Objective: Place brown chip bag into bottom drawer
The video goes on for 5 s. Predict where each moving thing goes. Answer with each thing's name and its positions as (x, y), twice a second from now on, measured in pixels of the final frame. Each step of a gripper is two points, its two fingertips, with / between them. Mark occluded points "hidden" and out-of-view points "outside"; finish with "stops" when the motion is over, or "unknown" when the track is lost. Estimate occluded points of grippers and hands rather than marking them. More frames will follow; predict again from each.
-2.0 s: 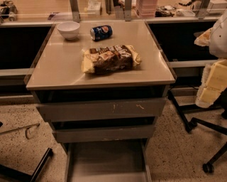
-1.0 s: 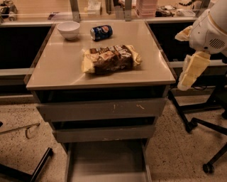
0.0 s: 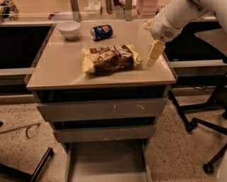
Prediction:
brown chip bag: (111, 59) (111, 59) (111, 59) (111, 59) (111, 59) (110, 59) (110, 59) (110, 61) (109, 69) (109, 77) (106, 89)
robot gripper: (146, 68)/(143, 25) (136, 69)/(129, 30) (130, 70)/(123, 34) (128, 71)/(120, 37) (126, 72)/(117, 39) (123, 68)/(117, 44) (119, 64)/(116, 49) (118, 63)/(117, 52) (117, 68)/(117, 57) (116, 73)/(117, 61) (113, 84)/(115, 72)

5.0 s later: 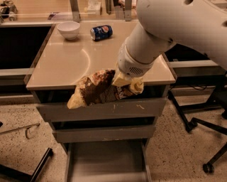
brown chip bag: (106, 89) (106, 92) (106, 109) (105, 127) (104, 131) (105, 136) (107, 149) (112, 144) (111, 146) (108, 151) (106, 159)
robot gripper: (113, 84)/(115, 72) (113, 87)/(115, 76) (114, 106)/(117, 95) (115, 125)/(119, 115) (114, 130)/(119, 120) (115, 136)/(120, 127) (116, 150)/(121, 144) (120, 147)/(125, 141) (119, 149)/(124, 144) (116, 155)/(121, 150) (114, 162)/(118, 158)

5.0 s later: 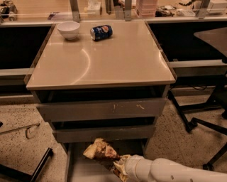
brown chip bag: (106, 159) (106, 161) (105, 161) (105, 161) (103, 163) (102, 166) (103, 167) (103, 168) (104, 169) (104, 170) (103, 173)
robot gripper: (114, 162)/(118, 158) (113, 165)/(117, 160) (111, 166)/(116, 162) (110, 166)/(115, 162) (108, 168)/(112, 165) (107, 170)/(112, 167) (108, 171)/(112, 167) (108, 172)/(113, 168) (109, 172)/(113, 169) (108, 174)/(114, 169) (105, 177)/(116, 167)

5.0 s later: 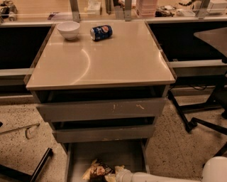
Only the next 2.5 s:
robot gripper: (105, 177)/(116, 167) (101, 181)/(123, 164) (103, 179)/(128, 160) (108, 172)/(137, 154) (117, 163)/(149, 147) (126, 161)/(164, 147)

